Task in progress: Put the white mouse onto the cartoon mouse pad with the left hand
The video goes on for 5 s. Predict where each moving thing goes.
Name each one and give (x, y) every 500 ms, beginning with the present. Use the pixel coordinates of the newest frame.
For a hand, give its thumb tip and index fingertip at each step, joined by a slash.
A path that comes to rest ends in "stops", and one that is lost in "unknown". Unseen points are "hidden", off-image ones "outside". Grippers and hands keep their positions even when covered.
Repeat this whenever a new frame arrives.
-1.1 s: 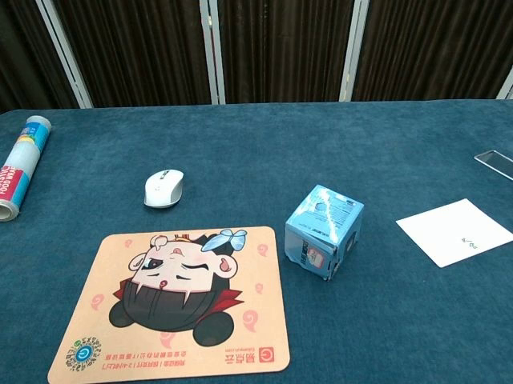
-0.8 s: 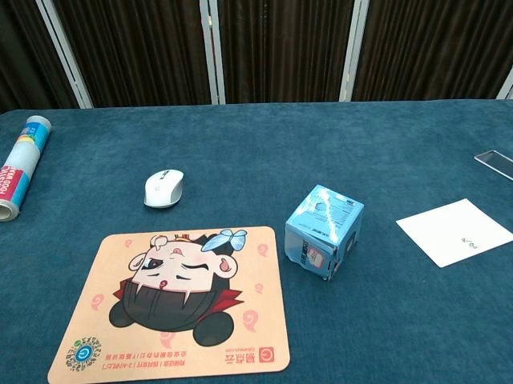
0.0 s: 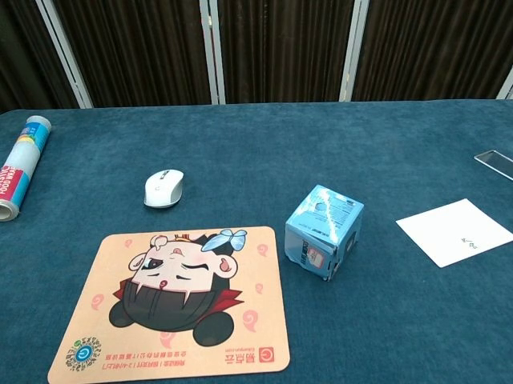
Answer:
white computer mouse: (163, 189) (163, 189) (163, 189) (163, 189) (163, 189) (163, 189) (163, 188) (168, 187) (185, 222) (174, 267) (167, 272)
silver five-fingered robot hand: outside outside (44, 128)/(120, 85) (107, 149)/(181, 131) (127, 173)/(194, 159) (138, 187)/(199, 175) (144, 190)/(184, 180) (148, 189)/(188, 178) (162, 223)/(208, 212) (149, 266)/(201, 258) (142, 270)/(194, 262)

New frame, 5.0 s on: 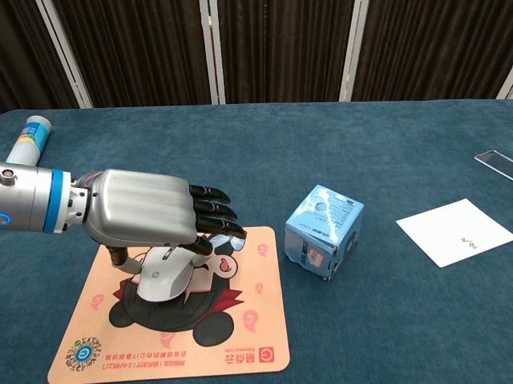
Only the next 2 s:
silver five-fingered robot hand: (142, 270)/(194, 262) (143, 272)/(225, 258) (93, 205)/(188, 163) (0, 152)/(42, 89) outside

